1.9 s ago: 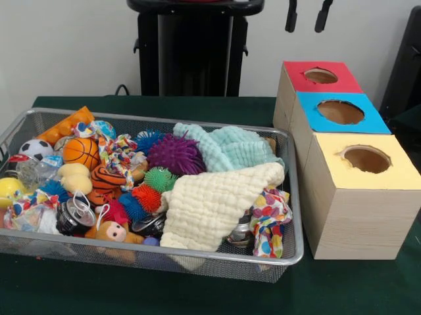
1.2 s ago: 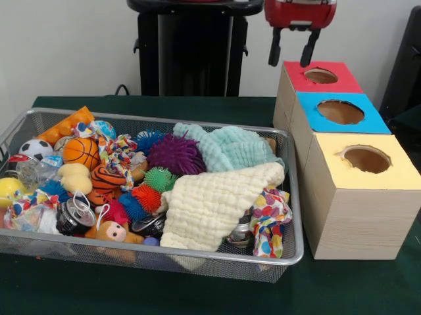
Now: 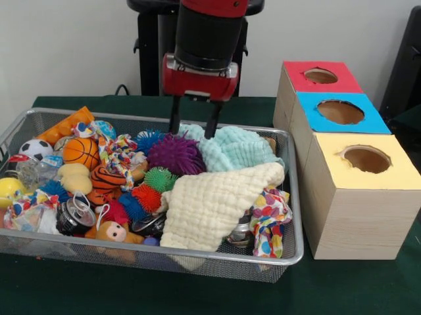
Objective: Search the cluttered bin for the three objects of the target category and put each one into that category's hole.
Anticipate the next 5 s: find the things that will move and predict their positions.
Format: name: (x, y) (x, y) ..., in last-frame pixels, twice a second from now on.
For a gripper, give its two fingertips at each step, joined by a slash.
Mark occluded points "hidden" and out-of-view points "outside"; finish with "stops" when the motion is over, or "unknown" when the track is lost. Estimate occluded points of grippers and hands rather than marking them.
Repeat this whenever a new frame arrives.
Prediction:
brown plush monkey: (118, 241) (118, 241) (118, 241) (118, 241) (118, 241) (118, 241) (118, 241) (120, 242) (122, 242) (125, 237) (139, 218)
gripper: (200, 137)/(174, 134) (186, 167)/(158, 164) (176, 190)/(148, 188) (151, 212)/(122, 209) (133, 228)/(104, 226) (122, 238)/(94, 236) (120, 245)/(92, 243) (124, 245)/(96, 244) (108, 246)/(108, 246) (110, 240)/(110, 240) (127, 211)/(127, 211)

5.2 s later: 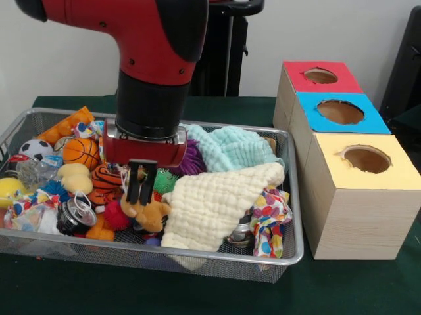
brown plush monkey: (145, 211) (147, 195) (165, 169) (208, 142) (247, 129) (260, 143) (259, 162) stops
gripper: (133, 204)/(133, 204) (134, 187)/(134, 187) (150, 157)/(150, 157) (205, 127)/(205, 127) (244, 115)/(244, 115) (262, 95)/(262, 95) (270, 76)/(270, 76) (268, 94)/(268, 94) (260, 117)/(260, 117) (260, 130)/(260, 130) (256, 139)/(256, 139)

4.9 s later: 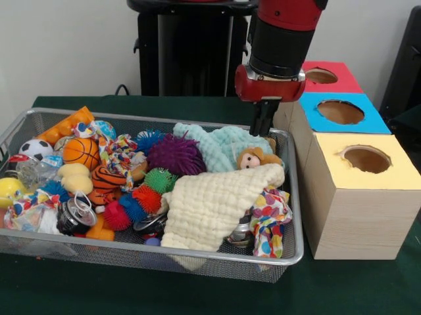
brown plush monkey: (259, 162) (259, 162) (259, 163) (259, 163) (259, 163) (259, 165) (255, 175) (254, 183) (256, 180) (262, 165) (267, 147)
gripper: (257, 136)/(257, 136) (257, 146)/(257, 146) (257, 152)/(247, 152) (252, 155)/(228, 155) (258, 156)/(235, 156) (276, 156)/(253, 157) (266, 174)/(244, 175) (255, 188)/(250, 188) (253, 188)/(253, 188) (265, 169)/(265, 169) (273, 149)/(273, 149)

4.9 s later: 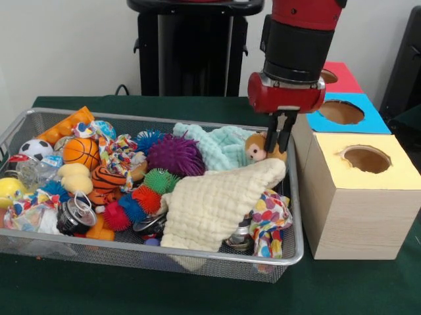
brown plush monkey: (266, 150) (267, 134) (270, 110) (281, 84) (285, 64) (286, 52) (294, 46) (303, 51) (310, 56) (315, 58) (321, 61)
gripper: (273, 153)/(273, 153) (274, 133)/(274, 133) (279, 106)/(279, 106) (289, 79)/(289, 79) (291, 62)/(291, 62) (293, 52)/(293, 52) (300, 47)/(300, 47) (308, 51)/(308, 51) (316, 58)/(316, 58) (322, 62)/(322, 62) (329, 64)/(329, 64)

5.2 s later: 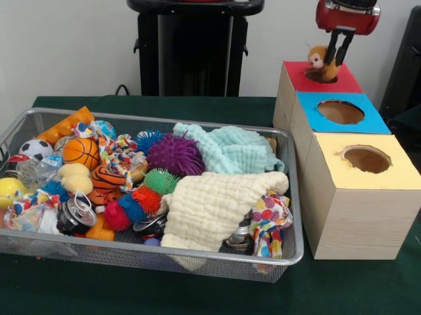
brown plush monkey: (324, 63) (322, 70) (321, 72) (322, 71) (324, 70) (326, 69) (328, 67) (330, 66) (329, 67) (325, 69) (324, 69)
gripper: (333, 65)/(333, 65) (342, 69)/(323, 67) (332, 82)/(311, 79) (340, 81)/(320, 78) (351, 77)/(331, 74) (357, 74)/(336, 72) (361, 73)/(340, 71) (364, 74)/(343, 71) (362, 76)/(341, 73) (353, 82)/(332, 79) (356, 84)/(335, 80)

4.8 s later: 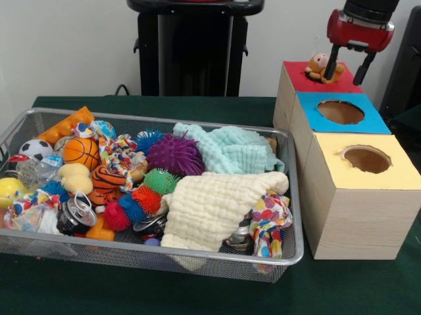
gripper: (352, 84)/(332, 80) (359, 83)/(340, 79) (348, 71)/(348, 71) (331, 55)/(331, 55) (318, 49)/(318, 49) (321, 47)/(321, 47) (326, 56)/(326, 56) (324, 74)/(324, 74) (322, 75)/(322, 75) (321, 74)/(321, 74) (320, 70)/(320, 70)

